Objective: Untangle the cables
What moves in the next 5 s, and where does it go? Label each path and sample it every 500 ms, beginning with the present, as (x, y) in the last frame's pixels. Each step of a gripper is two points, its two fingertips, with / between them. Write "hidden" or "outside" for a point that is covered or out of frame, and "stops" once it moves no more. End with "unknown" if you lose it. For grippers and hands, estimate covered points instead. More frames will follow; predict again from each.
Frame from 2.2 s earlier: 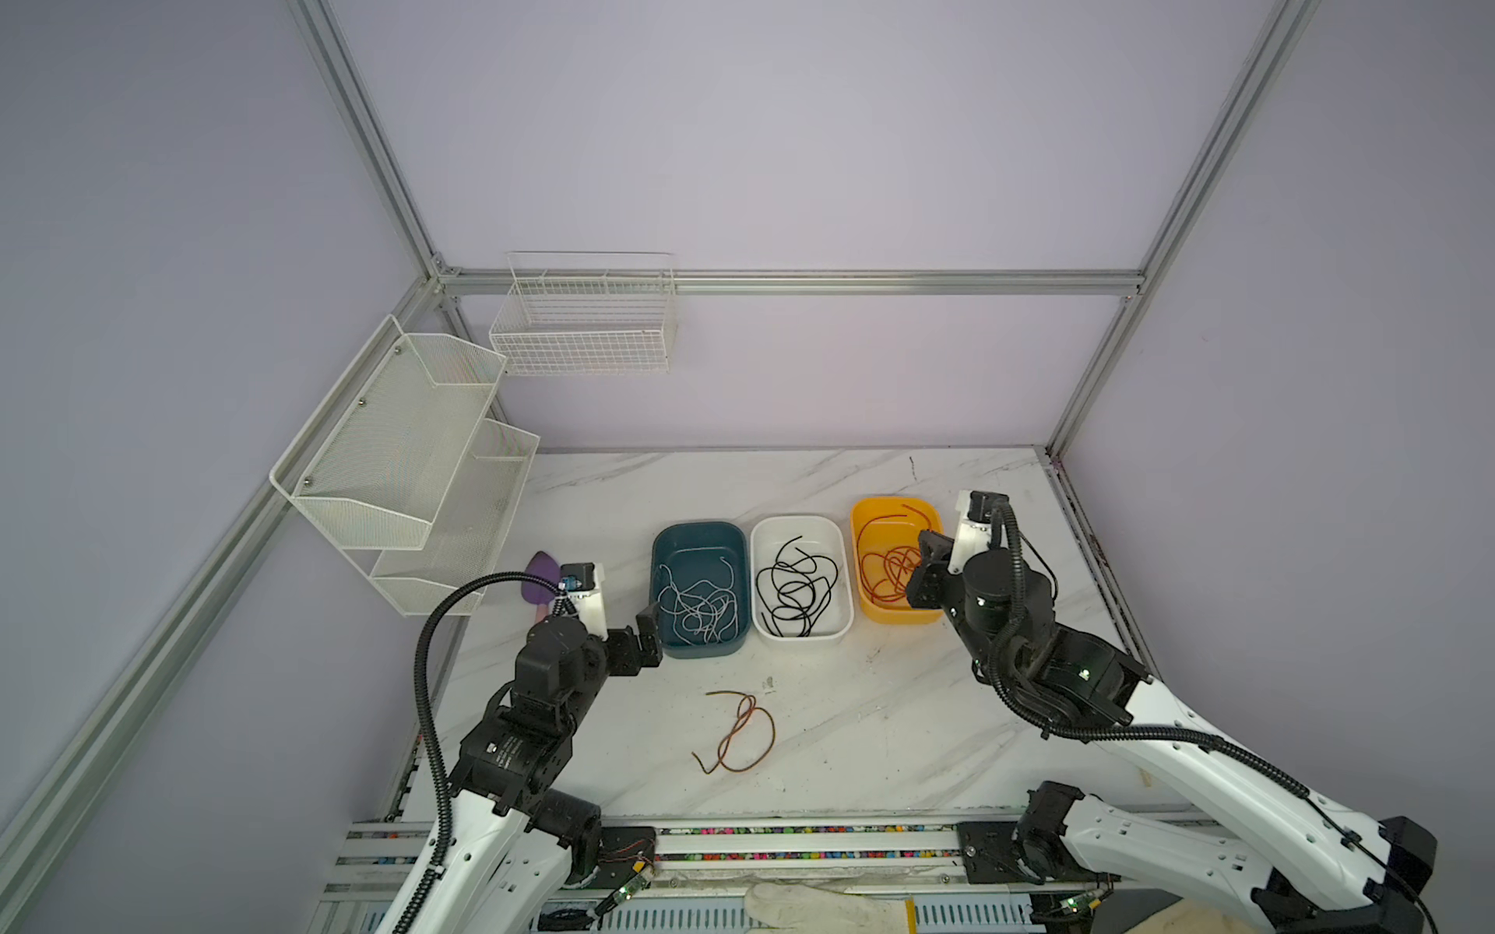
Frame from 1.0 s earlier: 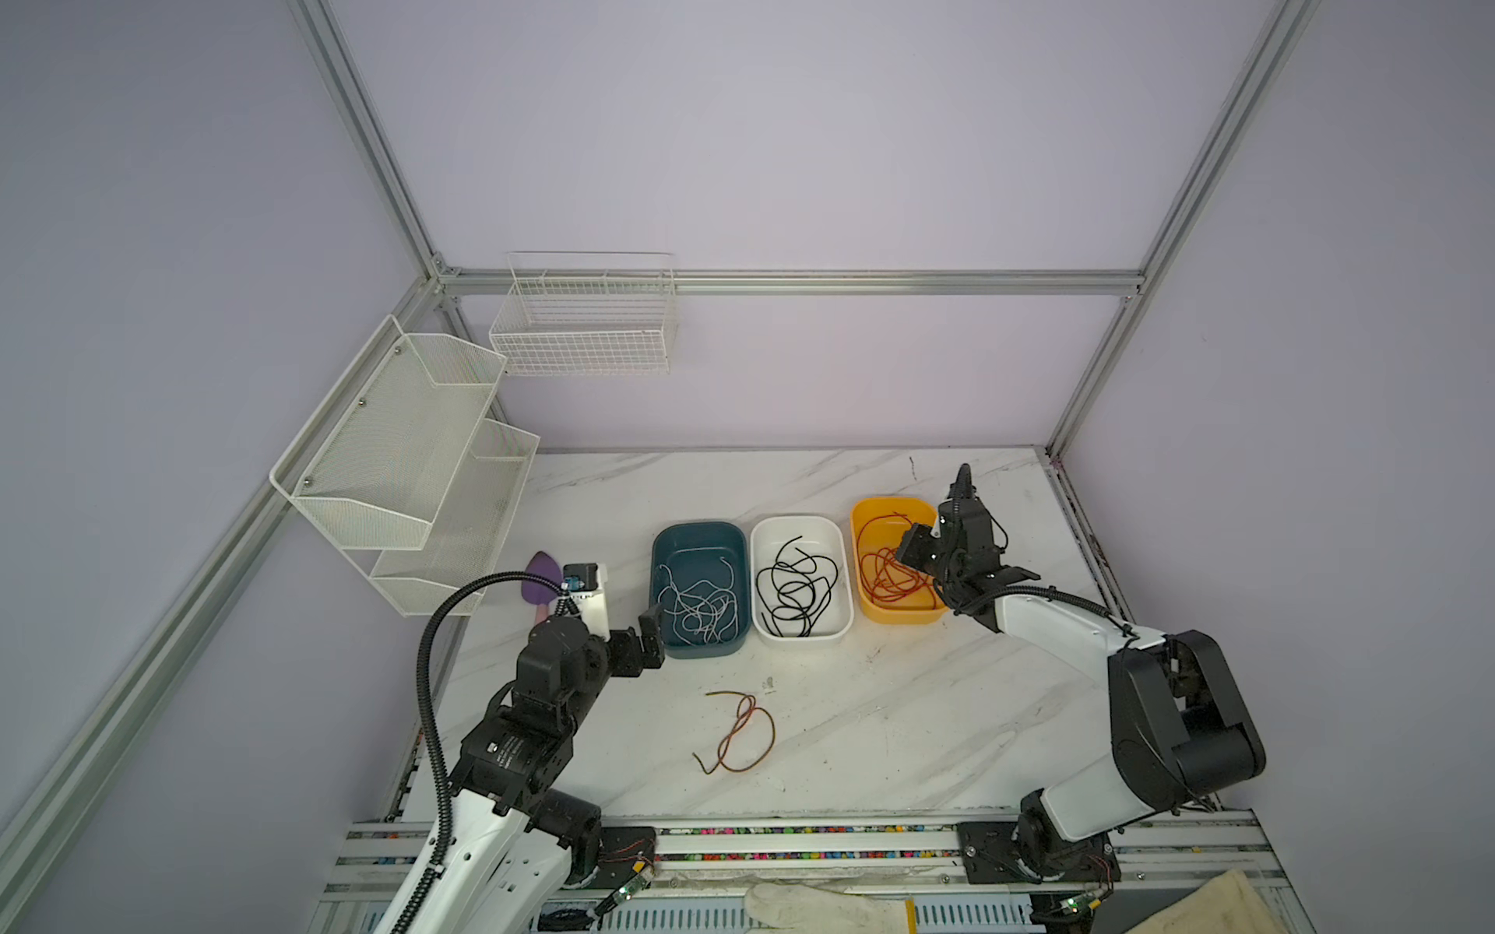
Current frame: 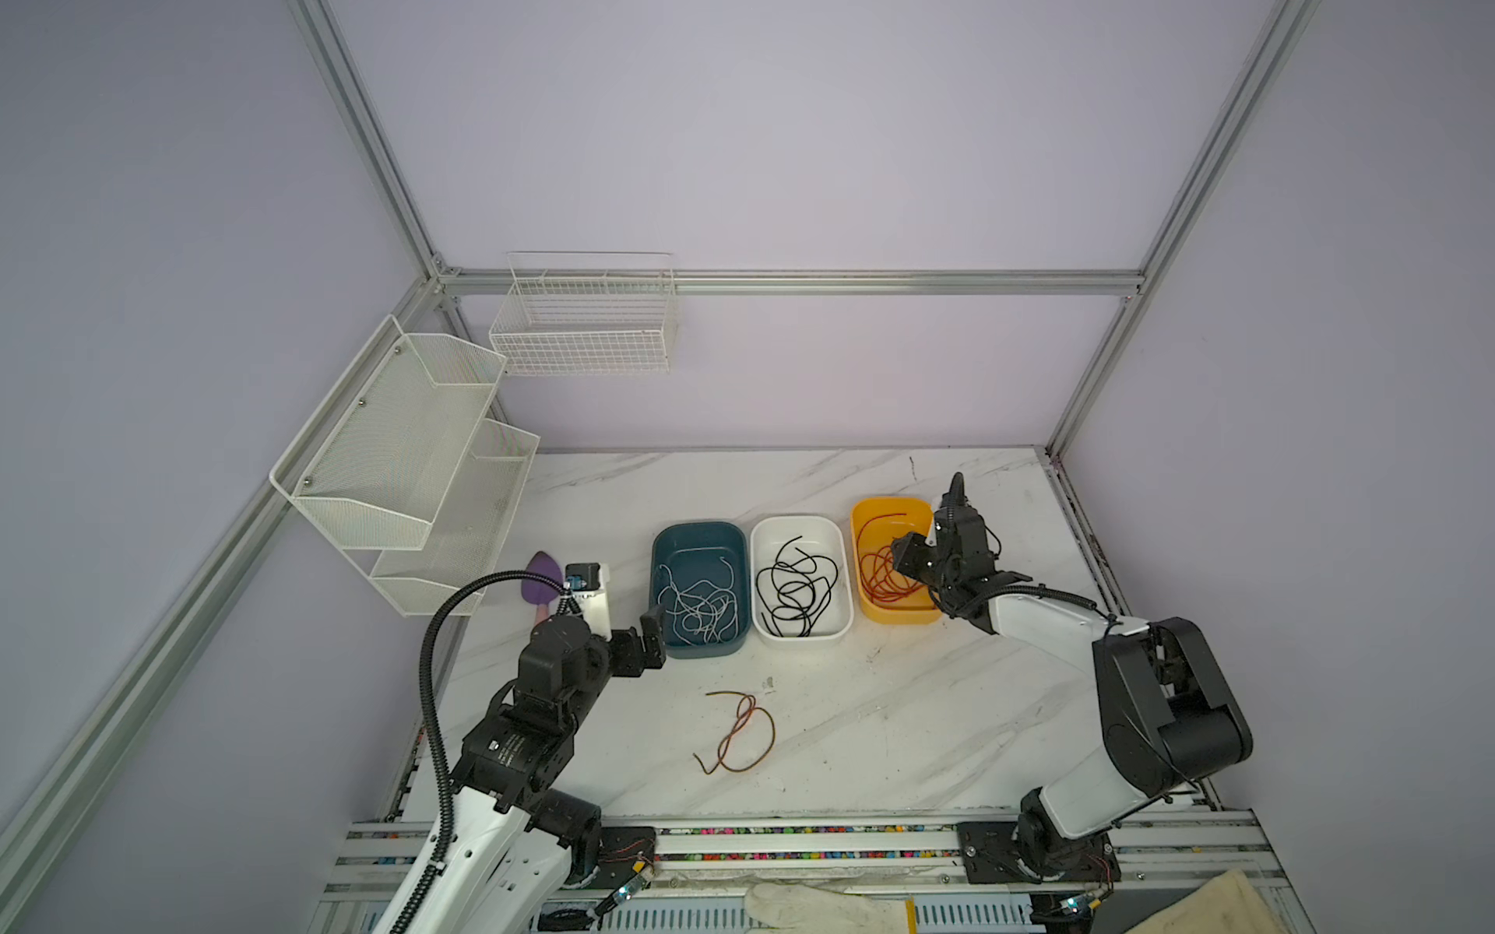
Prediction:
red cable: (740, 731) (740, 731) (740, 731) (740, 731) (740, 731) (741, 731) (742, 731) (745, 723) (756, 703) (779, 679) (821, 654)
robot's right gripper: (894, 543)/(906, 548) (882, 529)/(911, 540) (831, 593)/(865, 594) (781, 667)/(814, 664) (723, 716)/(754, 709) (726, 706)/(750, 702) (723, 703)/(739, 700) (731, 702)/(734, 701) (738, 687)/(740, 687) (763, 660)/(766, 659) (806, 628)/(808, 628)

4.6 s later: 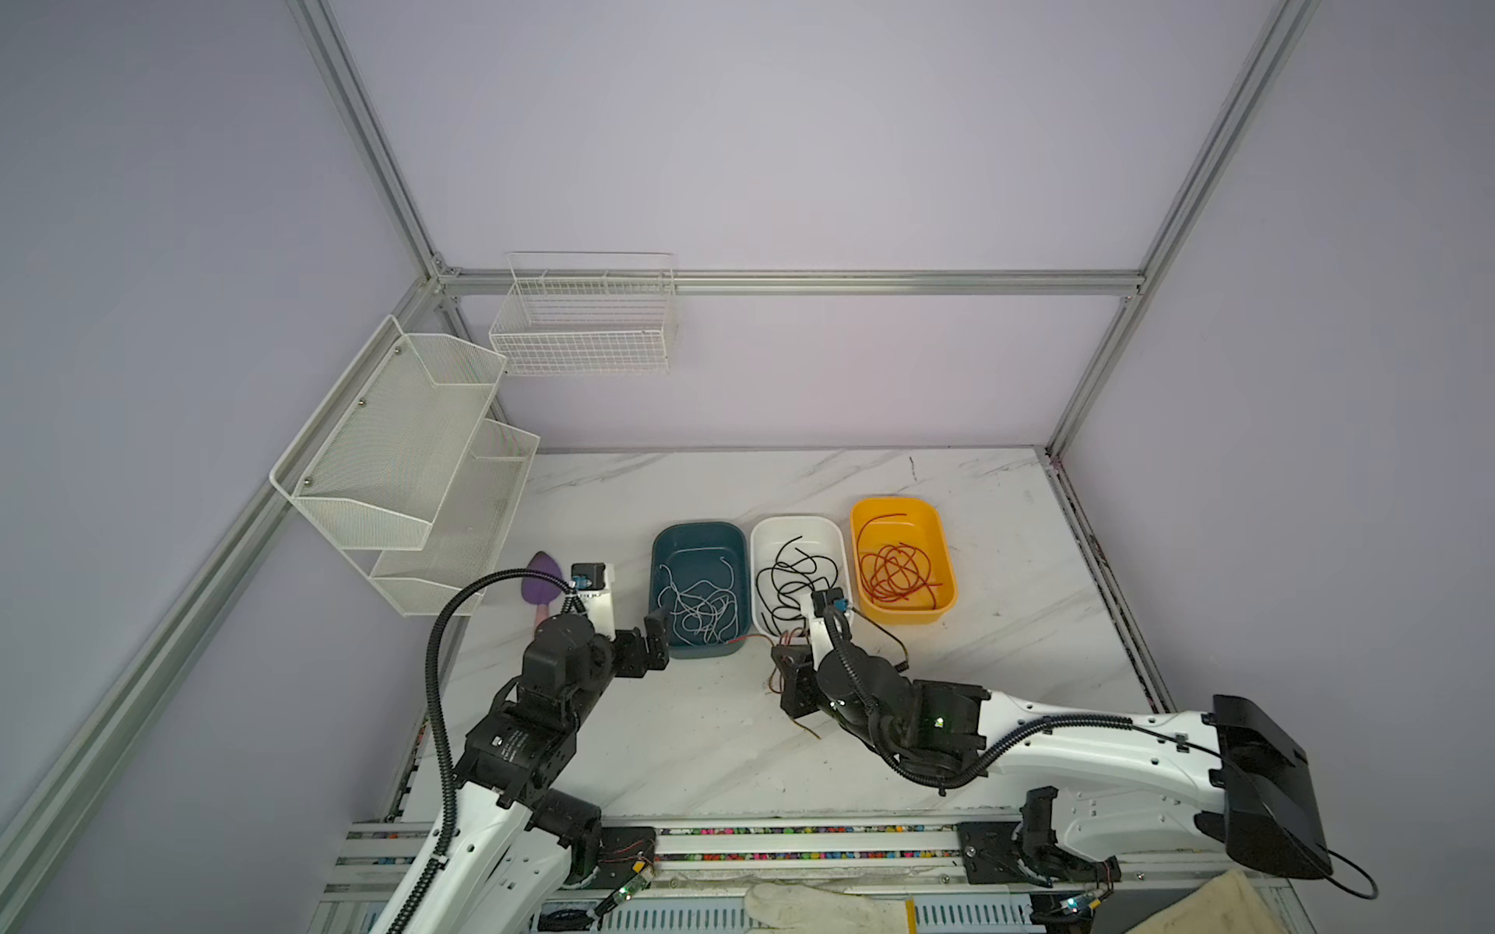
red cable: (785, 672) (834, 647) (878, 609) (898, 572) (912, 542) (925, 519) (920, 516) (907, 539) (899, 561) stops
robot's right gripper: (774, 651)/(776, 651) (823, 620)/(825, 619) (881, 580)/(883, 580) (901, 542)/(903, 542) (916, 513)/(919, 513) (931, 498)/(932, 499) (926, 490)/(928, 491) (904, 510)/(905, 511) (896, 541)/(898, 542) (895, 547)/(899, 550) (901, 531)/(916, 541)

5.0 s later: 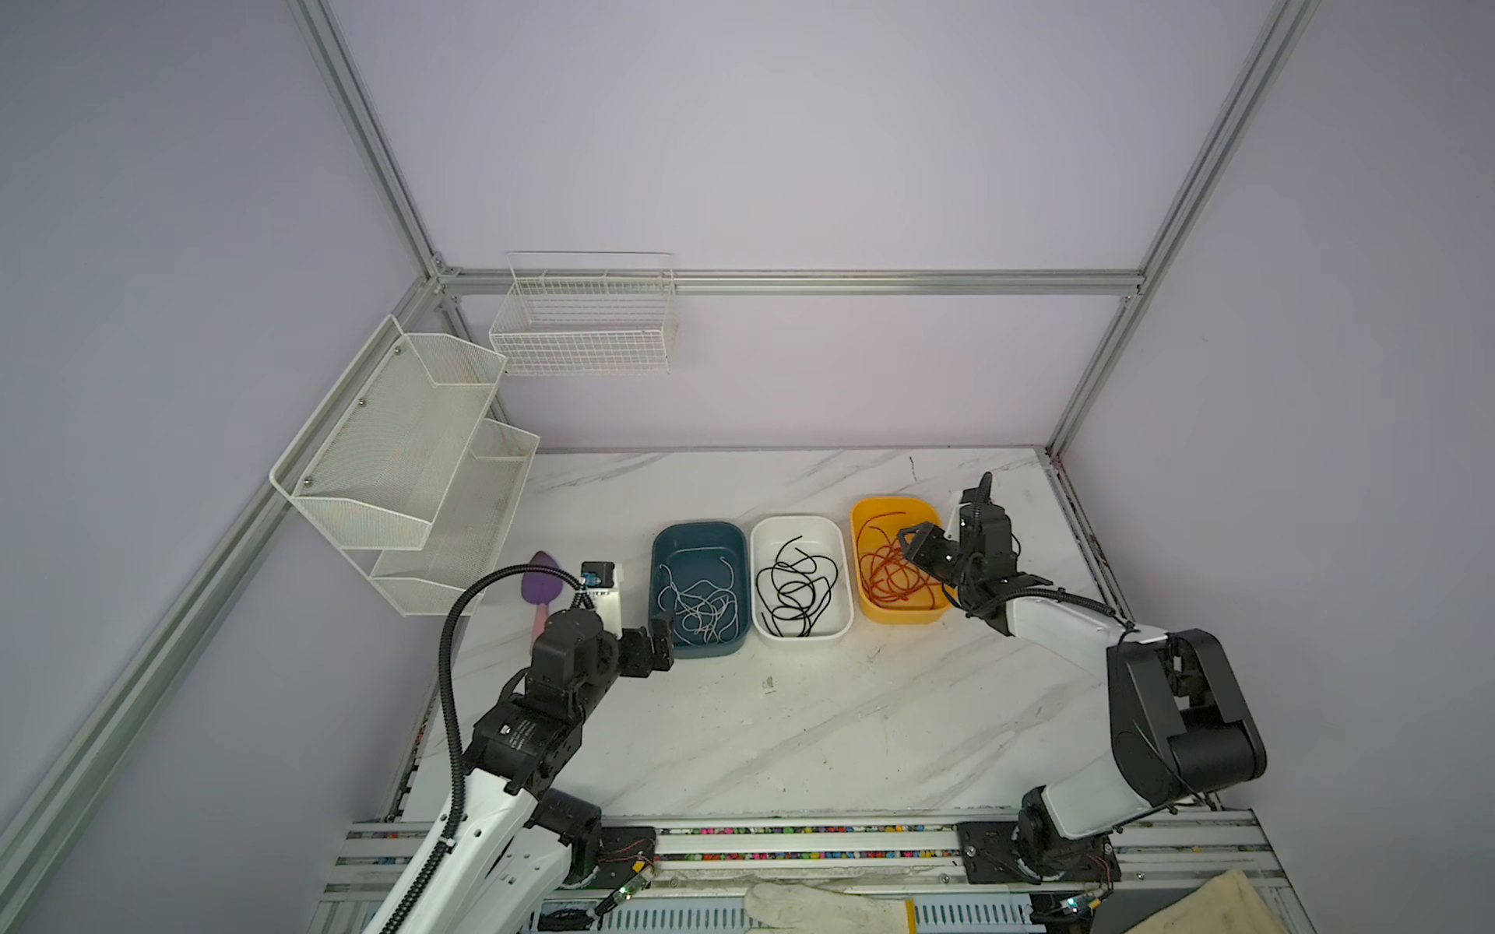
robot's left gripper: (609, 610)/(673, 613) (610, 610)/(674, 614) (610, 610)/(674, 613) (611, 610)/(675, 613) (611, 610)/(675, 613) (611, 610)/(675, 613) (600, 608)/(665, 608) (586, 615)/(651, 604) (566, 597)/(631, 587) stops
robot's right gripper: (900, 532)/(914, 542) (915, 515)/(931, 526) (905, 543)/(923, 554) (897, 556)/(912, 565) (889, 543)/(903, 551) (905, 518)/(929, 530) (952, 493)/(998, 512) (998, 521)/(1048, 551) (1011, 525)/(1069, 554) stops

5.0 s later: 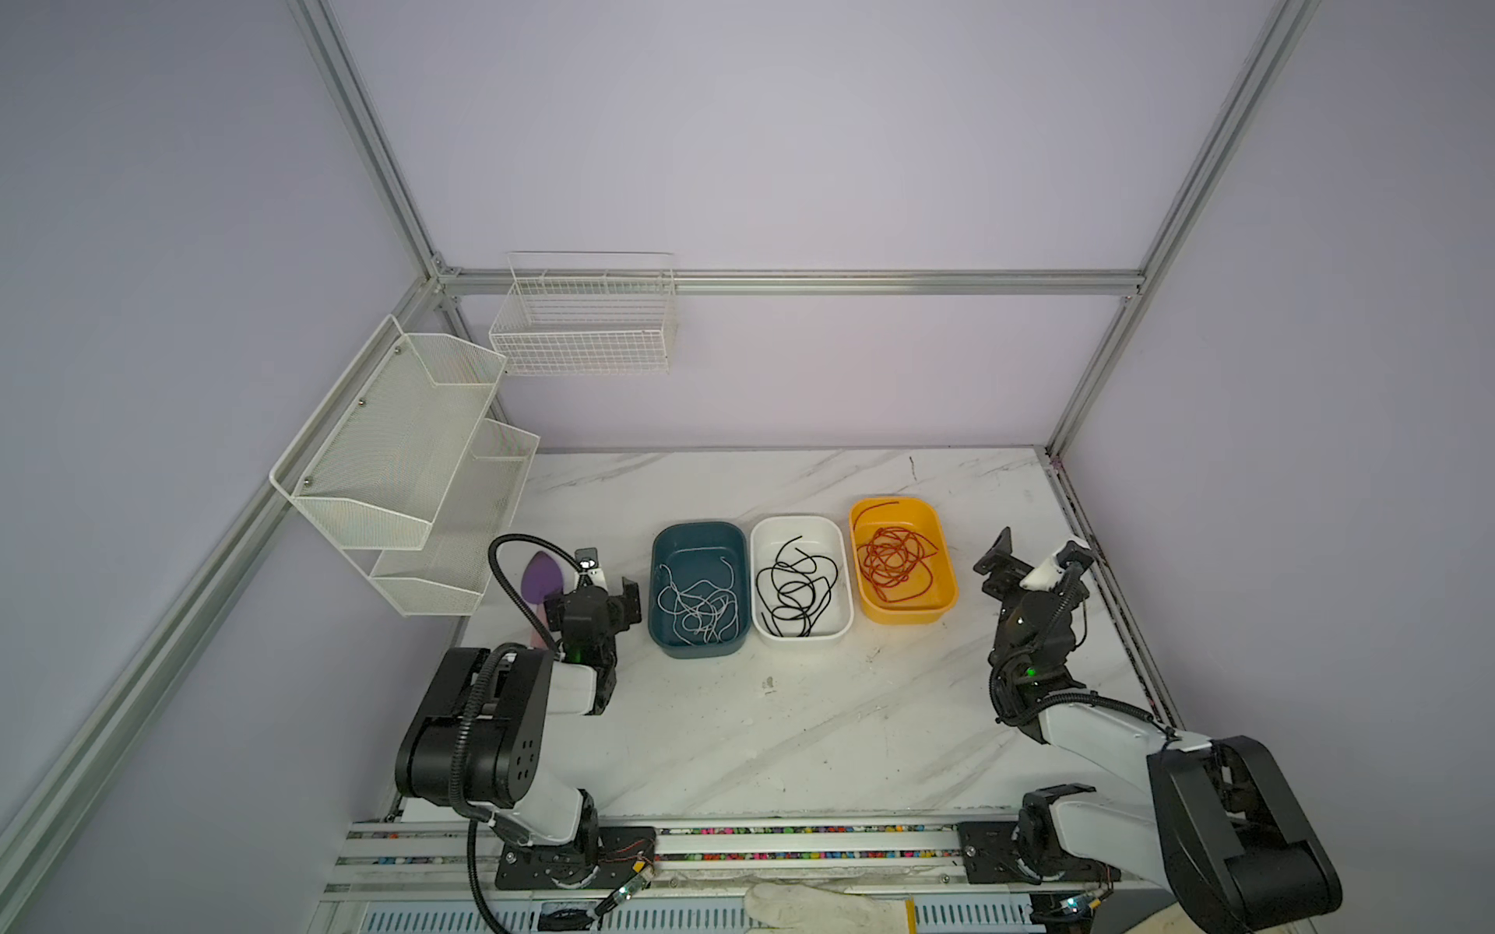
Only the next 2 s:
robot's right gripper: (1008, 531)/(1065, 559) (976, 541)/(1033, 559) (959, 528)/(1014, 539) stops

